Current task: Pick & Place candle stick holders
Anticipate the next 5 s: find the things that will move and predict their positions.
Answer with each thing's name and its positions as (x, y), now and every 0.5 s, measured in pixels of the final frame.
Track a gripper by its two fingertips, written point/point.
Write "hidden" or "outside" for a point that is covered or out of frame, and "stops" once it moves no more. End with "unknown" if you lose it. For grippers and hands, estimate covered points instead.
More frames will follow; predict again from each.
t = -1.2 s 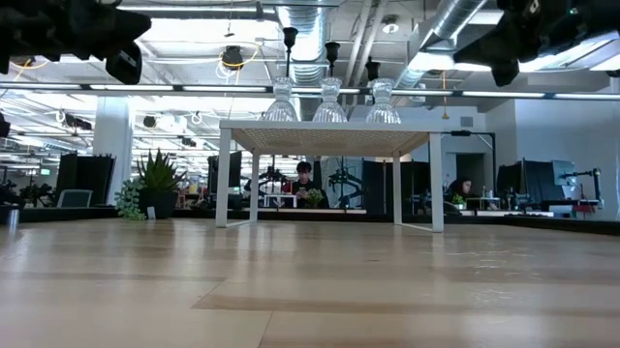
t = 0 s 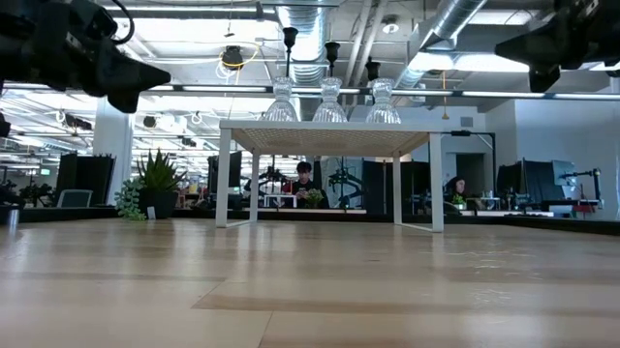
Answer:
robot's left gripper: (170, 82)/(170, 82) (172, 108)/(172, 108) (163, 118)/(163, 118) stops
robot's right gripper: (496, 51)/(496, 51) (496, 50)/(496, 50) (496, 50)/(496, 50) (496, 55)/(496, 55) (495, 49)/(495, 49) (481, 63)/(481, 63) (483, 76)/(483, 76) (485, 90)/(485, 90) stops

